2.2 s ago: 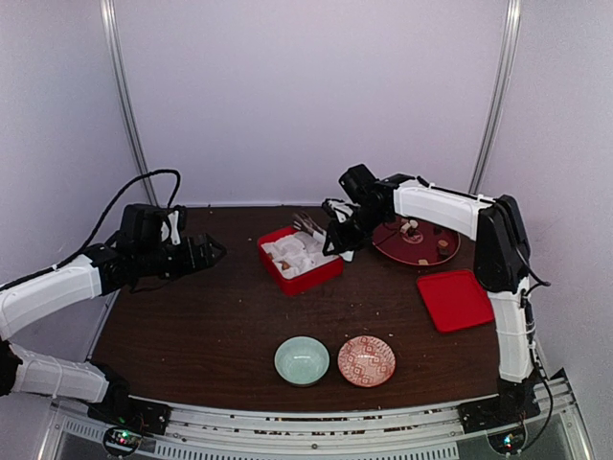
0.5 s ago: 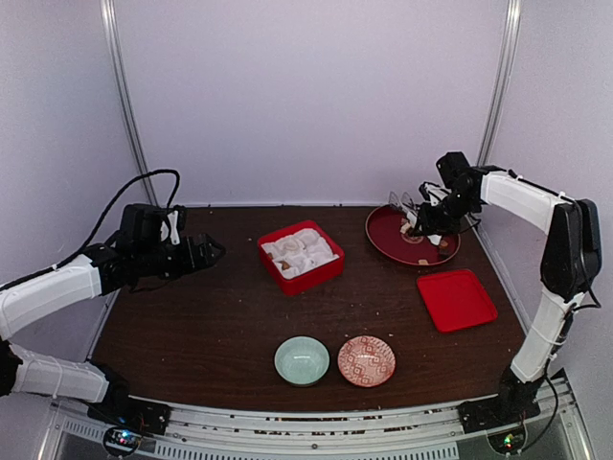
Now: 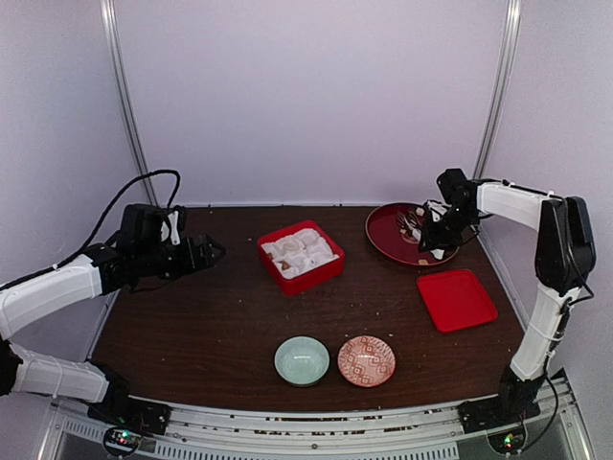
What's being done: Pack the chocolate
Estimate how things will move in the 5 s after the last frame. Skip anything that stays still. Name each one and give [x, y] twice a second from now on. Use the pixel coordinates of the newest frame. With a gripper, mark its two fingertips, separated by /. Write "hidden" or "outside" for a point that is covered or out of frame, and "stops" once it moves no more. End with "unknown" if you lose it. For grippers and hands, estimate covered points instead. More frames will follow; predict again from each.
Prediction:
metal tongs with white handle: [420, 234] [419, 240] [418, 238] [418, 235] [420, 233] [421, 237] [412, 236] [409, 235] [427, 242] [421, 251] [411, 251]
white square chocolate: [404, 230] [404, 231] [404, 233] [405, 235] [405, 234] [405, 234] [401, 239] [398, 241] [398, 241] [397, 240] [389, 238]
robot's right gripper: [420, 250]/[431, 251] [418, 259]/[428, 260] [418, 253]/[428, 254] [417, 248]/[429, 250] [419, 246]/[429, 248] [422, 253]/[431, 254] [419, 255]/[429, 256] [408, 248]/[416, 249] [427, 259]/[438, 258] [422, 268]/[433, 268] [420, 267]/[428, 267]

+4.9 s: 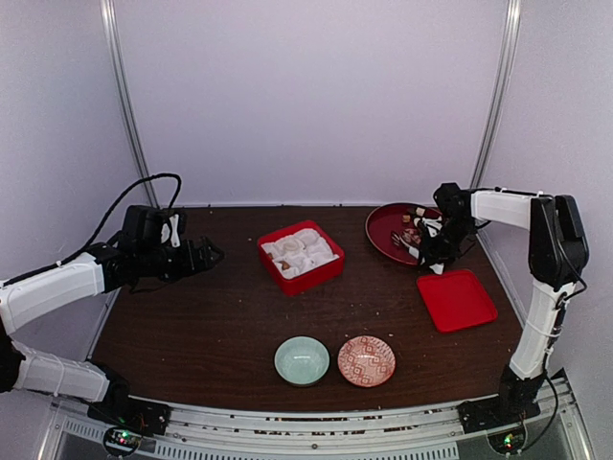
metal tongs with white handle: [418, 252] [391, 250] [364, 247] [339, 250] [331, 256] [327, 254] [361, 221] [415, 219] [432, 229] stops
white square chocolate: [397, 239] [367, 237] [337, 234] [309, 239] [302, 247] [299, 251] stops
robot's left gripper: [196, 266]/[223, 255] [196, 266]/[223, 255] [195, 266]/[223, 255] [185, 259]/[214, 250] stops
robot's right gripper: [419, 267]/[429, 267] [420, 262]/[428, 262] [379, 245]/[386, 244] [345, 269]/[353, 266] [339, 274]/[346, 271] [335, 270]/[345, 266] [368, 237]/[378, 235] [423, 233]/[434, 234] [433, 242]/[445, 243] stops

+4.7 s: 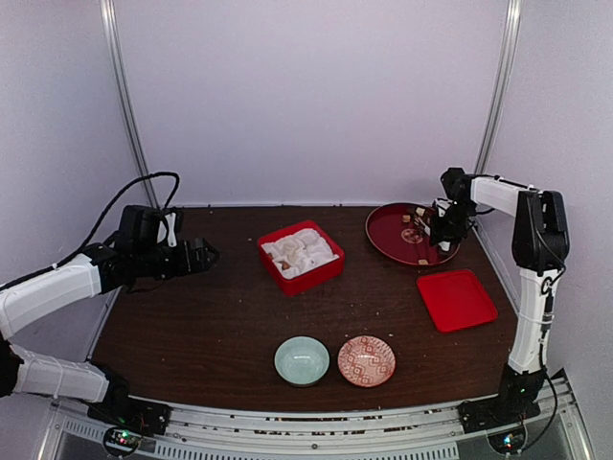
metal tongs with white handle: [432, 232] [433, 229] [434, 226] [433, 227] [421, 238] [418, 245] [417, 245] [400, 242] [364, 243] [339, 263] [335, 267]
white round chocolate: [418, 222] [419, 218] [420, 214] [419, 214] [404, 227] [401, 233] [401, 233] [379, 230] [335, 231] [307, 254] [304, 259]
robot's right gripper: [431, 244]/[442, 245] [432, 243]/[441, 244] [434, 241]/[443, 242] [436, 238]/[444, 240] [419, 254]/[428, 255] [418, 259]/[428, 260] [417, 259]/[426, 259] [414, 248]/[423, 248] [364, 259]/[372, 257] [346, 282]/[354, 279] [343, 286]/[354, 282]

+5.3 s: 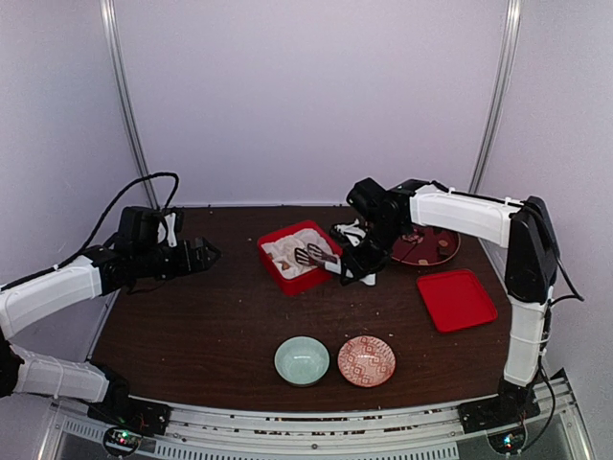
metal tongs with white handle: [334, 265] [390, 240] [436, 219] [436, 216] [425, 214] [423, 217] [424, 221] [427, 220] [414, 215] [368, 214] [336, 225]
dark round chocolate: hidden hidden [412, 211] [412, 211] [412, 211] [412, 211] [414, 210] [415, 207] [398, 199] [346, 196] [312, 208]
robot's right gripper: [343, 284]/[353, 280] [374, 243]/[385, 242] [441, 233]/[452, 235] [434, 229]/[443, 231] [422, 228]/[431, 230] [420, 232]/[430, 233] [422, 235]/[430, 235] [425, 239]/[432, 240] [424, 232]/[432, 233] [367, 234]/[374, 233] [333, 252]/[341, 250]

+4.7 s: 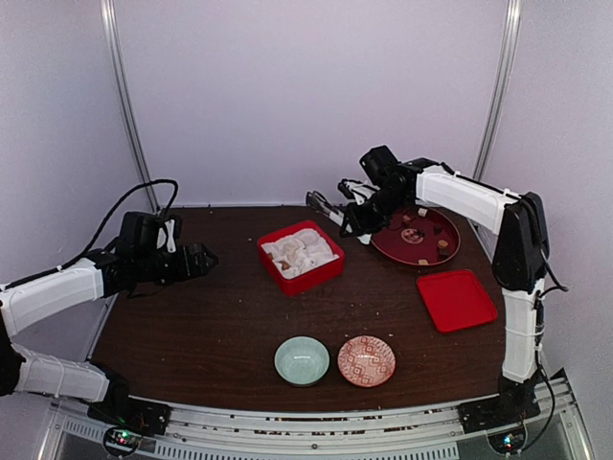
metal tongs with white handle: [338, 218] [334, 232] [331, 238] [336, 229] [380, 226] [437, 245] [445, 252] [454, 259] stops
dark round chocolate: [313, 198] [311, 217] [306, 231] [301, 239] stops
robot's right gripper: [342, 236]/[350, 234] [335, 256]/[343, 254] [336, 259]/[344, 257] [335, 251]/[345, 249] [386, 230]/[398, 229] [450, 268]/[462, 268] [453, 274]/[465, 277] [450, 274]/[463, 277] [453, 270]/[466, 272] [448, 274]/[458, 276] [446, 279]/[456, 280]

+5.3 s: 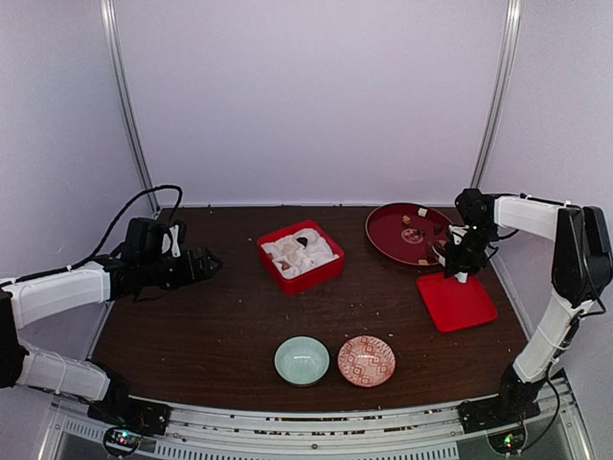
metal tongs with white handle: [447, 262] [439, 229] [378, 230] [349, 241] [344, 246] [347, 237] [350, 228] [427, 221] [452, 232] [449, 241] [447, 237]
dark square chocolate: [435, 250] [423, 211] [357, 213] [325, 226] [319, 238] [321, 244] [322, 251] stops
robot's right gripper: [446, 276]/[456, 276] [438, 246]/[447, 247] [372, 237]/[382, 235] [350, 262]/[359, 259] [347, 264]/[357, 260] [349, 265]/[360, 260] [356, 244]/[368, 240] [430, 235]/[442, 235] [450, 247]/[461, 248] [447, 254]/[458, 255] [446, 248]/[456, 249]

